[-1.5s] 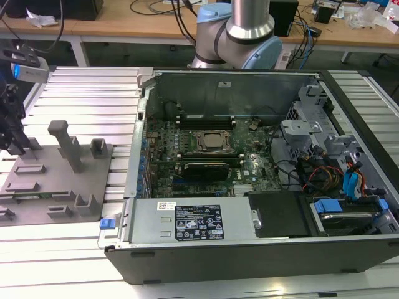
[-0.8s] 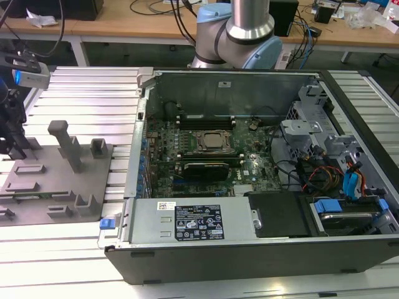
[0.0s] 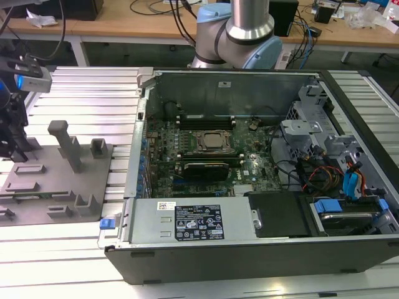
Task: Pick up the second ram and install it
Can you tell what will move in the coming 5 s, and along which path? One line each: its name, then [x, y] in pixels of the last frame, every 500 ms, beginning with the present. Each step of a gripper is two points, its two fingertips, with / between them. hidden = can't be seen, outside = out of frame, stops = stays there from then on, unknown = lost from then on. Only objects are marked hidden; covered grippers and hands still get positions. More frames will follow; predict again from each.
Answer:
gripper: [31, 166]/[36, 154] [31, 168]/[37, 155] [32, 169]/[37, 157] [32, 171]/[38, 158] [33, 172]/[38, 160] [33, 173]/[39, 161] [34, 175]/[39, 163] [33, 181]/[39, 168] [33, 186]/[38, 173] [33, 187]/[39, 175] [34, 189]/[39, 176]

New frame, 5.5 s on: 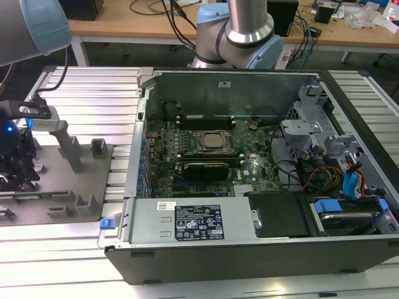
gripper: [34, 192]/[40, 179] [35, 196]/[40, 183] [35, 199]/[41, 187] [35, 202]/[41, 189] [35, 202]/[41, 190] [36, 198]/[39, 192] [36, 196]/[38, 193] [36, 196]/[38, 193] [36, 196]/[38, 193] [35, 195]/[37, 192] [34, 194]/[36, 191]

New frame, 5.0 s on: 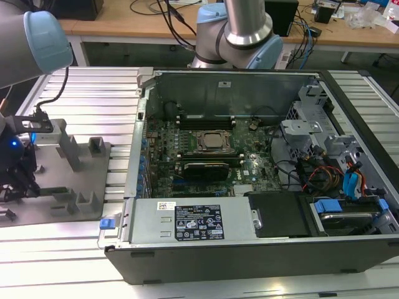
green RAM stick: [32, 192] [31, 191] [29, 189] [28, 187] [27, 186] [26, 184] [24, 181] [22, 178] [20, 175] [17, 172] [16, 170]
gripper: [34, 194]/[36, 191] [33, 192]/[34, 189] [31, 191]/[33, 187] [30, 189]/[31, 186] [28, 187]/[30, 184] [26, 186]/[28, 183] [24, 183]/[26, 180] [21, 180]/[23, 177] [19, 177]/[21, 174] [17, 175]/[19, 172] [15, 173]/[17, 169]

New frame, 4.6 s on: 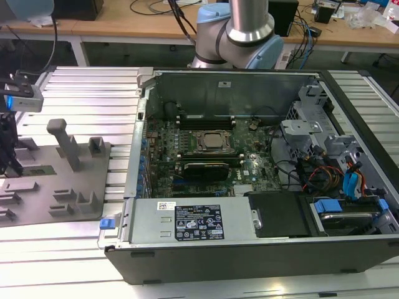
green RAM stick: [17, 172] [15, 170] [13, 167] [10, 162] [8, 158] [5, 154] [3, 148] [2, 137] [1, 125] [0, 112] [0, 98]
gripper: [16, 174]/[18, 171] [14, 172]/[16, 169] [12, 169]/[14, 166] [9, 165]/[11, 162] [6, 161]/[8, 158] [3, 157]/[5, 154] [1, 153]/[3, 150] outside outside outside outside

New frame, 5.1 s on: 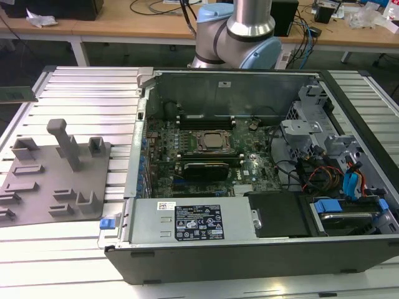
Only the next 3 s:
green RAM stick: [0, 95] [11, 95] [21, 95] [32, 95] [43, 95] [53, 95] [64, 95]
gripper: outside outside [20, 99]/[22, 95] [31, 99]/[33, 95] [43, 99]/[45, 95] [54, 99]/[56, 95] [65, 99]/[67, 95]

